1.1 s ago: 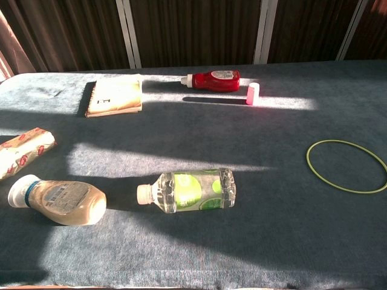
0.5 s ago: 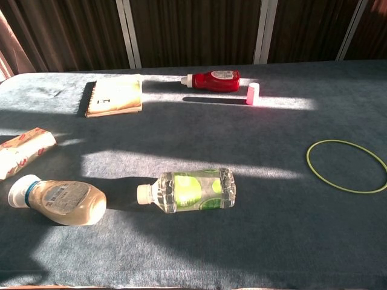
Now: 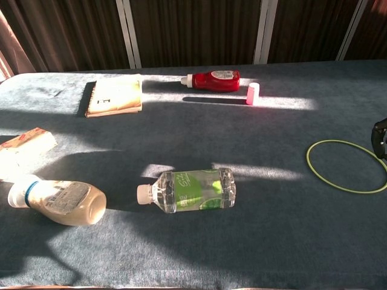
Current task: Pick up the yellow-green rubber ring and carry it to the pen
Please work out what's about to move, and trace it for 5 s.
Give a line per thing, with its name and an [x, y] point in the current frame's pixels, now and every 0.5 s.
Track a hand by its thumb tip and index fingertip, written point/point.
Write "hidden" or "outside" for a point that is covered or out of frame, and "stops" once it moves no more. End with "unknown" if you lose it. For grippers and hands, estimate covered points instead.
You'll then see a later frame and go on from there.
yellow-green rubber ring: [347, 167] [347, 167] [347, 167] [363, 158] [371, 133] [351, 82] [311, 63] [281, 77] [259, 95] [261, 110] [262, 111]
black five-fingered robot hand: [386, 161]/[380, 157] [381, 181]/[375, 175] [375, 193]/[369, 182] [372, 192]/[370, 185] [374, 168]/[376, 162] [350, 112]/[353, 106] [307, 85]/[309, 80] [274, 98]/[274, 89] [249, 120]/[246, 103] [253, 109]/[239, 76] outside

